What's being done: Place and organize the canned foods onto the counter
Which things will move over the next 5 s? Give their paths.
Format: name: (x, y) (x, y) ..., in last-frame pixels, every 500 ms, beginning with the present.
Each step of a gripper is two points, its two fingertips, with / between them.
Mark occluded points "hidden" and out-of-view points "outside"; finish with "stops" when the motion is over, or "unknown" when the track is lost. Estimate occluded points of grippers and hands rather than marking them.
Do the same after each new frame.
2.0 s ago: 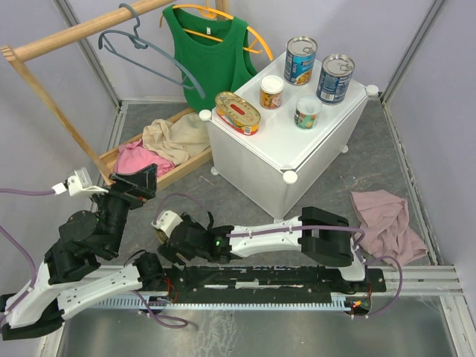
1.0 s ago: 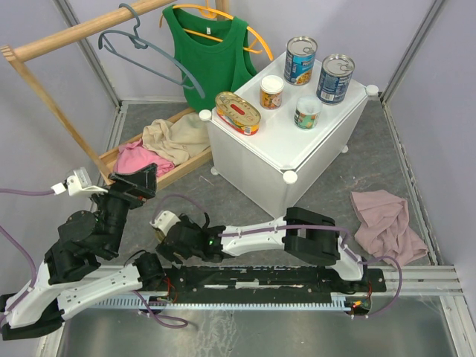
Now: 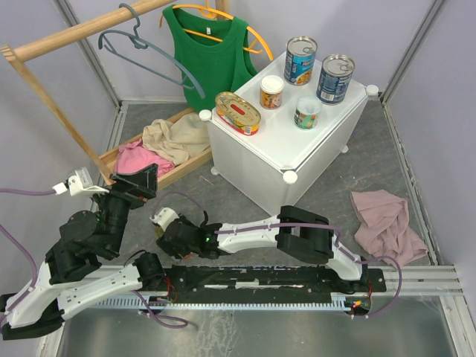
oval gold tin with red and yellow label: (173, 242) (182, 241) (191, 237) (199, 233) (209, 222) (222, 205) (240, 180) (260, 158) (278, 140) (286, 137) (285, 142)
robot's left gripper: (136, 174)/(156, 164) (139, 173)/(159, 163) (142, 171)/(161, 162) (142, 172)/(162, 162) (143, 172)/(163, 162) (145, 171)/(166, 162) (151, 171)/(173, 162) (156, 170)/(179, 162) (160, 169)/(183, 162) stops
robot's right gripper: (171, 249)/(184, 233) (181, 250)/(193, 233) (191, 245)/(203, 228) (200, 242)/(213, 224) (210, 235)/(223, 216) (219, 223)/(233, 202) (237, 199)/(254, 176) (257, 173)/(277, 153) (271, 152)/(292, 135) (279, 151)/(297, 137) (279, 153)/(295, 140)

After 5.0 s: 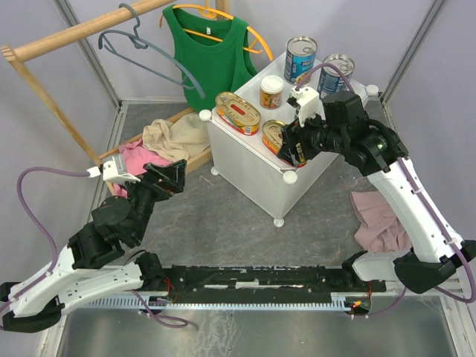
robot's left gripper: (162, 167)/(185, 160) (163, 167)/(185, 159) (163, 167)/(185, 159) (163, 167)/(185, 159) (163, 167)/(185, 159) (164, 167)/(186, 160) (165, 167)/(187, 160) (165, 167)/(188, 160) (168, 166)/(191, 160) (179, 166)/(204, 161) (188, 165)/(213, 162)
robot's right gripper: (279, 153)/(296, 140) (278, 153)/(295, 140) (278, 153)/(295, 140) (279, 154)/(295, 141) (279, 154)/(295, 141) (278, 155)/(297, 139) (279, 155)/(298, 138) (281, 152)/(301, 136) (299, 146)/(325, 131) (340, 153)/(374, 155) (356, 180)/(386, 191)

